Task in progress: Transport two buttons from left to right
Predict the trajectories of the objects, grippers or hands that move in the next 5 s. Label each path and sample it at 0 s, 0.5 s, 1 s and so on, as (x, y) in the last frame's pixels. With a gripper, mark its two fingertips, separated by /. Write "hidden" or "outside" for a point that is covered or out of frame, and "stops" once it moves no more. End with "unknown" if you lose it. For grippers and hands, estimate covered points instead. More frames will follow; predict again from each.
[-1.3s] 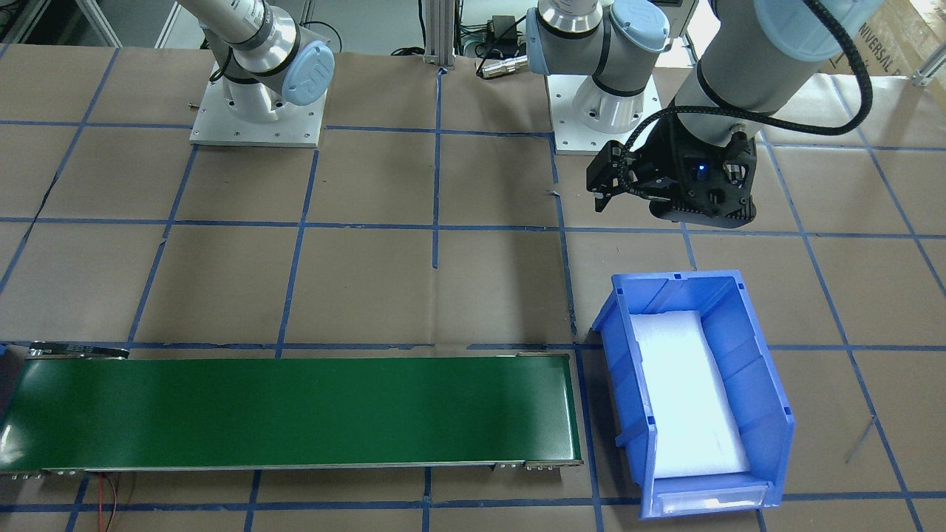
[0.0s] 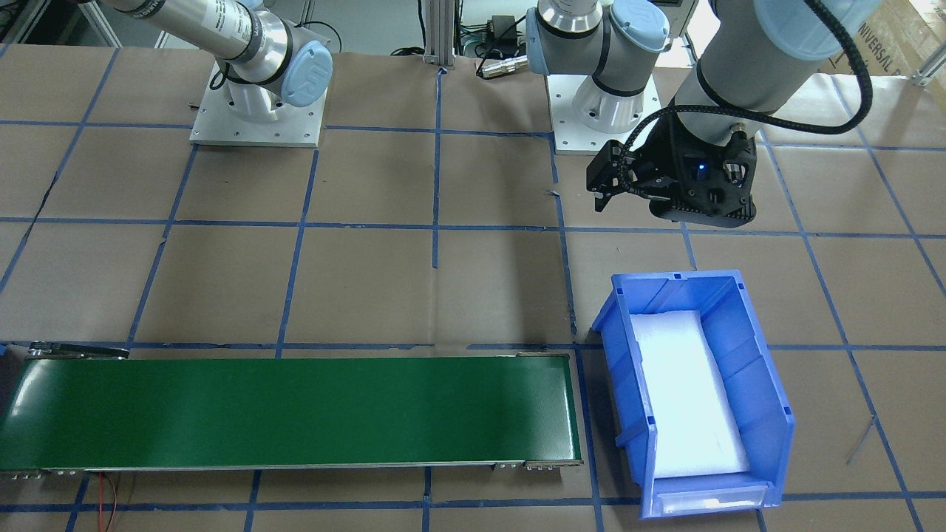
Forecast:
robot's left gripper: (668, 217)/(600, 208) (668, 217)/(600, 208) (667, 218)/(599, 209) (666, 219)/(598, 211) (665, 222)/(597, 213) (665, 229)/(597, 220) (641, 252)/(573, 237) (641, 253)/(573, 239) (646, 242)/(577, 227) (662, 225)/(593, 209) (665, 208)/(597, 194)
robot's right gripper: outside outside outside outside outside outside outside (69, 336)/outside (214, 246)/(141, 253) (231, 197)/(155, 195) (228, 161)/(152, 156)

